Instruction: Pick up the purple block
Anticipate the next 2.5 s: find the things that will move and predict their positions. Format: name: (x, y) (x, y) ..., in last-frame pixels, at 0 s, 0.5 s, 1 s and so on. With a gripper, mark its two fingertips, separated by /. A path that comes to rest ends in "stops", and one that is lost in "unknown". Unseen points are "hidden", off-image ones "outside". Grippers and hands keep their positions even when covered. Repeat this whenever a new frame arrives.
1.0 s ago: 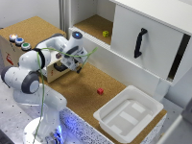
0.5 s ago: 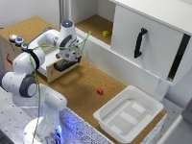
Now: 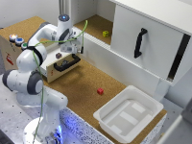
gripper: (74, 46)/(63, 45) (65, 39)/(54, 41) (60, 42)/(51, 46) (62, 47)/(54, 51) (63, 49)/(56, 53) (64, 50)/(57, 55)

